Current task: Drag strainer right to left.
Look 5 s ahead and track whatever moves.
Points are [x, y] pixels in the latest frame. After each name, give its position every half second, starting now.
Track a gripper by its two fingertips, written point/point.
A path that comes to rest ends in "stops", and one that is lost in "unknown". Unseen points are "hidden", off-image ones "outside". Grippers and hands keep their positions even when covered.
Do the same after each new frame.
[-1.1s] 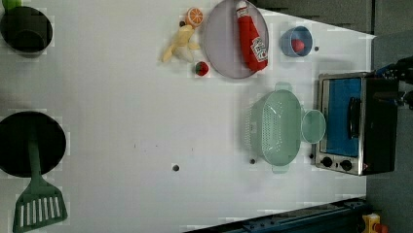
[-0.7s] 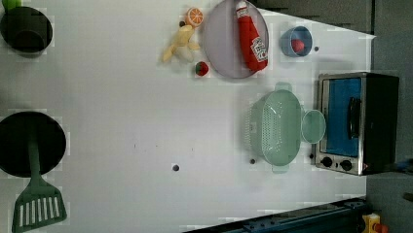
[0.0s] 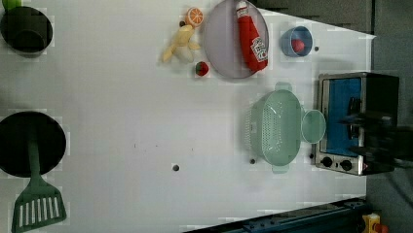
green oval strainer: [274, 127] [274, 127] [274, 127] [270, 126] [266, 124] [254, 125] [241, 126] [223, 122] [203, 123] [183, 126] [168, 130]
black robot gripper: [339, 120]/[347, 149] [288, 119]/[296, 147] [263, 110]/[268, 137] [258, 112]/[262, 138] [252, 113]/[254, 139] [239, 114]/[242, 140] [225, 112]/[227, 139] [203, 109]/[206, 137] [181, 108]/[185, 138] [160, 110]/[165, 142] [145, 115]/[149, 147]

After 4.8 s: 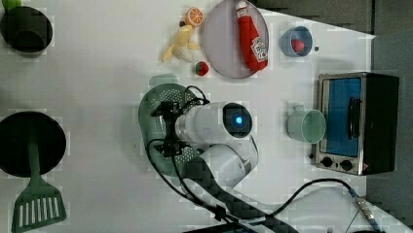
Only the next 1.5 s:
green oval strainer: [171, 130] [163, 129] stops
black robot gripper: [150, 115]/[154, 147] [138, 114]/[142, 147] [138, 112]/[143, 145] [174, 106]/[183, 140]

